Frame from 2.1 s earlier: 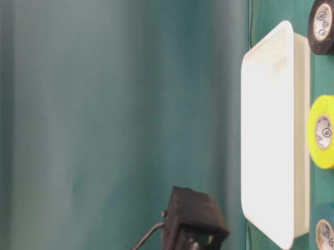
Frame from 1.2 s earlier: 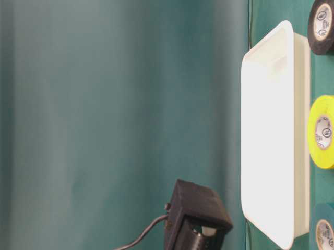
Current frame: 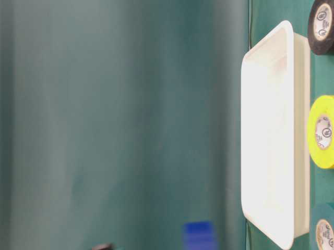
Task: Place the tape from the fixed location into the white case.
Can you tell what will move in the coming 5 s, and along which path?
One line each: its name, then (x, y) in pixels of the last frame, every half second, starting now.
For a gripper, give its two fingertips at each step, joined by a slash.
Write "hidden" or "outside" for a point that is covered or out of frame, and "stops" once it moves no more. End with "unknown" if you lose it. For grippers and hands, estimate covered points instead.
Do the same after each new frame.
blue tape roll: (202, 249) (126, 249) (114, 249) (115, 249) (118, 243) (123, 237) (127, 218) (132, 191) (134, 158) (135, 136) (143, 135)
black robot gripper: outside outside outside outside (127, 246)/(125, 238) (130, 240)/(129, 234) (135, 217)/(133, 214) (140, 188)/(138, 185) (142, 155)/(140, 152) (143, 131)/(141, 129) (152, 130)/(149, 127)

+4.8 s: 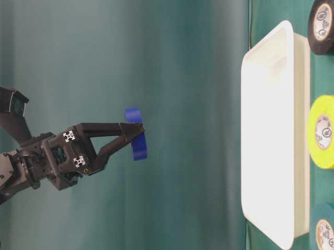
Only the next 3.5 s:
blue tape roll: (136, 134) (152, 135) (169, 135) (232, 138) (264, 143) (271, 144) (277, 145) (277, 145)
black robot gripper: (145, 129)/(142, 127) (161, 130)/(159, 128) (178, 131)/(175, 129) (247, 134)/(242, 131) (280, 139)/(275, 136) (287, 140)/(280, 137) (292, 139)/(278, 136) (248, 144)/(239, 141)

